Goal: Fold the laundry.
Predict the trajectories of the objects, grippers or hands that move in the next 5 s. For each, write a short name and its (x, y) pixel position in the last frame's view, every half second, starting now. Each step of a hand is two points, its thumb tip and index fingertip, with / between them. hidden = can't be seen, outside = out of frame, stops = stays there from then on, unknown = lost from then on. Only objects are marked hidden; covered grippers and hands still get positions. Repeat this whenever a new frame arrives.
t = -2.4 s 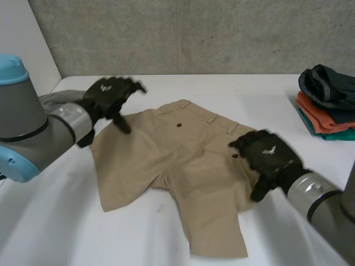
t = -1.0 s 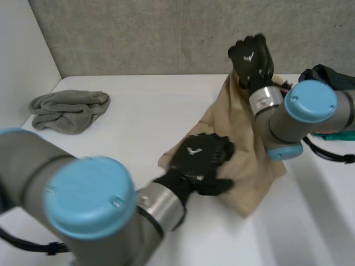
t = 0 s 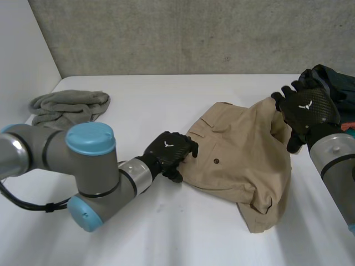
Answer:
khaki shorts: (241, 158) (169, 133) (175, 169) (175, 180) (175, 180) (152, 153) (129, 126) (145, 113) (162, 99) (180, 92) (199, 90)
left robot hand: (180, 180)/(195, 155) (110, 62)/(113, 42) (234, 164)/(264, 125) (145, 215)/(161, 170) (135, 249)/(152, 211) (125, 154)/(138, 129) (115, 58)/(124, 47) (106, 58)/(115, 48) (97, 58)/(105, 49) (95, 55)/(103, 47) (115, 42)/(122, 29)
right robot hand: (291, 150)/(273, 95) (293, 152)/(276, 96) (297, 150)/(285, 93) (259, 186)/(228, 147) (247, 173)/(227, 155) (263, 130)/(242, 92) (279, 86)/(257, 30) (283, 67)/(266, 24) (287, 49)/(275, 18) (284, 38)/(276, 17) (258, 46)/(250, 25)

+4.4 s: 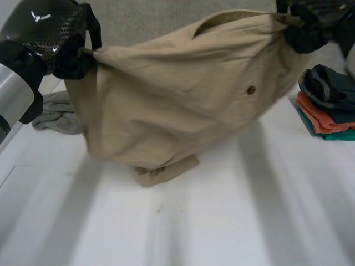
khaki shorts: (175, 89) (202, 105) (183, 28) (190, 148) (192, 182) (194, 156) (195, 156) (204, 165) (187, 171) stops
left robot hand: (90, 58)/(98, 50) (116, 47)/(123, 33) (111, 25)/(118, 10) (131, 195)/(140, 186) (137, 205)/(147, 198) (148, 120)/(160, 95) (150, 139)/(169, 91) (139, 127)/(154, 72) (143, 133)/(153, 76) (166, 150)/(177, 99) (176, 144)/(202, 93)
right robot hand: (291, 34)/(283, 14) (260, 51)/(251, 30) (254, 27)/(248, 6) (254, 172)/(242, 153) (267, 196)/(256, 179) (257, 153)/(248, 133) (263, 184)/(256, 162) (241, 175)/(230, 156) (174, 181)/(161, 153) (220, 165)/(204, 114) (215, 182)/(195, 134)

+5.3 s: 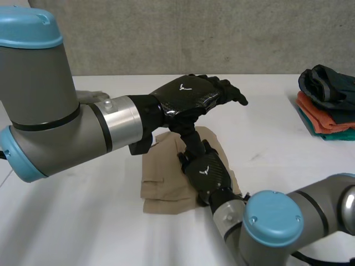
khaki shorts: (188, 173) (241, 142) (295, 111) (337, 87) (336, 89) (336, 92) stops
grey towel: (69, 111) (69, 111) (69, 111) (69, 111) (70, 109) (71, 108) (116, 128) (190, 162) (205, 169) (206, 170) (210, 148)
left robot hand: (200, 153)/(246, 103) (202, 153)/(248, 101) (205, 153)/(251, 98) (196, 149)/(239, 96) (144, 133)/(171, 94) (91, 117)/(102, 92) (112, 127)/(121, 100) (183, 154)/(198, 114) (157, 185)/(168, 139) (171, 190)/(178, 163) (150, 142)/(155, 123)
right robot hand: (201, 201)/(181, 158) outside outside outside outside (254, 192)/(226, 142) (262, 183)/(239, 133) (274, 170)/(261, 116) (267, 163)/(240, 117) (251, 158)/(230, 133) (270, 116)/(248, 92)

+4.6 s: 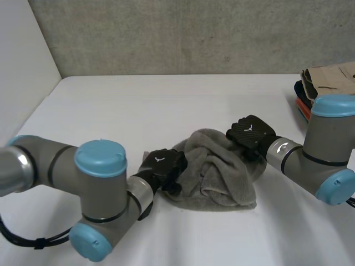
grey towel: (206, 171) (212, 142) (202, 133) (195, 135) (195, 135) (195, 135) (195, 135) (188, 121) (192, 114) (187, 40) (178, 115)
left robot hand: (177, 190)/(184, 168) (143, 130)/(148, 112) (133, 106)/(139, 71) (133, 141)/(146, 100) (133, 173)/(152, 141) (141, 167)/(159, 142) (149, 162)/(163, 141) (68, 83)/(72, 67) (67, 72)/(70, 60) (44, 25)/(48, 13) (52, 115)/(53, 106)
right robot hand: (248, 157)/(229, 136) (275, 106)/(253, 81) (268, 95)/(252, 61) (253, 138)/(237, 102) (250, 175)/(229, 146) (248, 177)/(230, 154) (248, 177)/(232, 155) (325, 113)/(313, 95) (327, 81)/(319, 63) (327, 22)/(323, 12) (302, 114)/(291, 98)

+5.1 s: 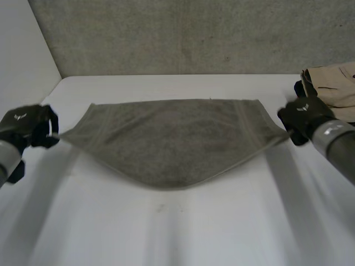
grey towel: (176, 139) (182, 158) (182, 140) (183, 143) (183, 143) (227, 155) (210, 154) (193, 154) (176, 153) (197, 158) (206, 162)
left robot hand: (55, 141)/(55, 132) (60, 150)/(64, 136) (74, 124)/(75, 111) (88, 130)/(89, 89) (92, 142)/(98, 99) (88, 140)/(94, 93) (111, 144)/(120, 99) (134, 149)/(147, 105) (157, 154)/(173, 111) (112, 135)/(116, 91) (123, 141)/(133, 89)
right robot hand: (295, 140)/(283, 122) (303, 149)/(291, 131) (286, 123)/(279, 108) (292, 130)/(283, 87) (281, 158)/(271, 136) (348, 151)/(338, 132) (304, 161)/(293, 136) (260, 171)/(248, 141) (216, 181)/(202, 145) (252, 176)/(243, 152) (191, 183)/(174, 154)

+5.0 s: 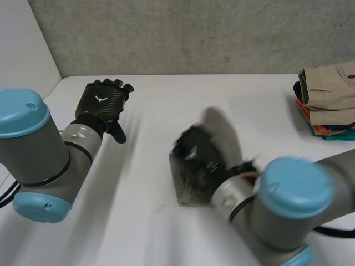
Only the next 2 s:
grey towel: (206, 162) (204, 170) (204, 172) (204, 153) (204, 139)
left robot hand: (123, 141)/(133, 89) (165, 127)/(175, 70) (179, 197)/(184, 149) (202, 167)/(226, 110) (220, 143)/(259, 79)
right robot hand: (191, 183)/(174, 154) (230, 162)/(217, 105) (231, 192)/(217, 148) (225, 168)/(215, 130) (219, 149)/(214, 116)

